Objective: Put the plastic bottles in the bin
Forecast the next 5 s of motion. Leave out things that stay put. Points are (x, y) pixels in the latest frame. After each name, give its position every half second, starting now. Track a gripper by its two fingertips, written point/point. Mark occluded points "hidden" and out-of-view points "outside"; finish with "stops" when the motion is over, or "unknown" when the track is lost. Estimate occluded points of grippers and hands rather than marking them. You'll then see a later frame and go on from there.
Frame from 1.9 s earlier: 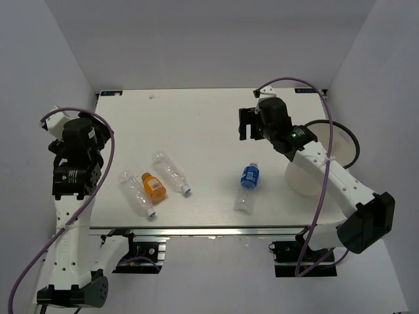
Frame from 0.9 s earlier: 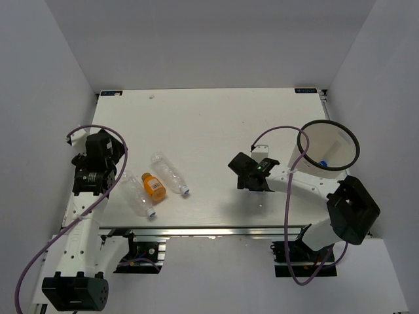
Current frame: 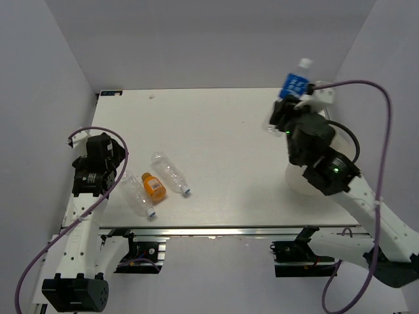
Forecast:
blue-label plastic bottle: (289, 96) (336, 114) hidden hidden hidden (326, 155) stops
clear plastic bottle: (170, 173) (170, 173) (170, 173) (170, 173) (170, 173) (170, 173) (174, 166) (188, 149) (187, 150) (208, 133) (304, 103)
robot's left gripper: (100, 167)/(117, 150) (103, 167)/(121, 151) (111, 170)/(128, 155) (127, 167)/(143, 153) (147, 167)/(164, 156) (153, 167)/(169, 158) (164, 152)/(173, 148) (187, 130)/(194, 129) (184, 131)/(190, 129) (179, 125)/(193, 121) (155, 149)/(173, 139)
robot's right gripper: (277, 102)/(293, 105) (335, 116)/(351, 123) (329, 119)/(356, 130) (290, 111)/(317, 112) (263, 125)/(286, 120) (259, 129)/(282, 124) (251, 135)/(271, 129) (209, 164)/(221, 153) (182, 155)/(192, 147) (192, 142)/(199, 138) (298, 95)/(312, 96)

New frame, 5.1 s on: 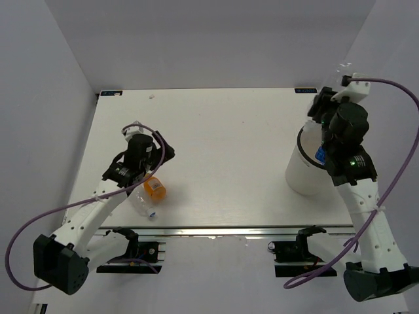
clear plastic bottle: (329, 96) hidden (317, 150) (316, 148) (316, 148) (316, 148) (316, 148) (316, 148) (316, 148) hidden hidden
orange plastic bottle: (154, 187) (154, 187) (154, 187) (155, 186) (158, 183) (182, 158) (206, 168) (212, 166) (220, 149) (268, 138) (320, 141)
clear plastic bottle: (136, 194) (136, 194) (136, 194) (135, 196) (132, 201) (137, 198) (137, 197) (133, 204) (134, 202) (136, 198) (137, 197)
robot's left gripper: (154, 159)/(172, 149) (146, 168)/(164, 156) (143, 175)/(161, 163) (143, 181)/(160, 167) (146, 189)/(163, 176) (174, 162)/(187, 157) (206, 163)/(210, 174) (211, 162)/(214, 174) (211, 153)/(216, 166) (169, 146)/(188, 139) (121, 174)/(138, 158)
robot's right gripper: (316, 96)/(331, 99) (326, 116)/(349, 121) (319, 118)/(345, 125) (293, 117)/(318, 119) (285, 119)/(309, 118) (252, 131)/(271, 125) (218, 152)/(226, 143) (213, 154)/(218, 146) (213, 146)/(217, 143) (294, 95)/(307, 100) (324, 123)/(339, 129)

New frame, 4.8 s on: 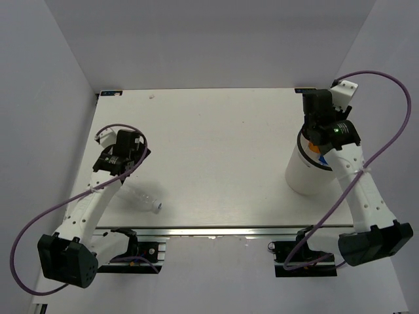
orange plastic bottle: (320, 141) (320, 142) (320, 141) (324, 138) (327, 135) (327, 134) (326, 135) (323, 138) stops
clear plastic bottle: (137, 197) (137, 198) (138, 196) (161, 173) (196, 164) (209, 157) (250, 128) (340, 103) (341, 135) hidden (331, 152)
robot's left gripper: (126, 168)/(142, 152) (120, 191)/(137, 175) (124, 199)/(140, 184) (147, 174)/(157, 168) (204, 162)/(208, 169) (214, 164)/(216, 172) (193, 132)/(210, 136) (168, 132)/(189, 128) (157, 130)/(177, 124) (158, 131)/(178, 125) (156, 134)/(176, 128)
robot's right gripper: (323, 121)/(336, 126) (320, 122)/(345, 131) (304, 106)/(331, 112) (264, 115)/(286, 112) (227, 142)/(233, 131) (207, 154)/(208, 145) (246, 109)/(258, 106) (347, 81)/(369, 86) (341, 124)/(361, 125) (324, 140)/(342, 141) (319, 135)/(346, 139)

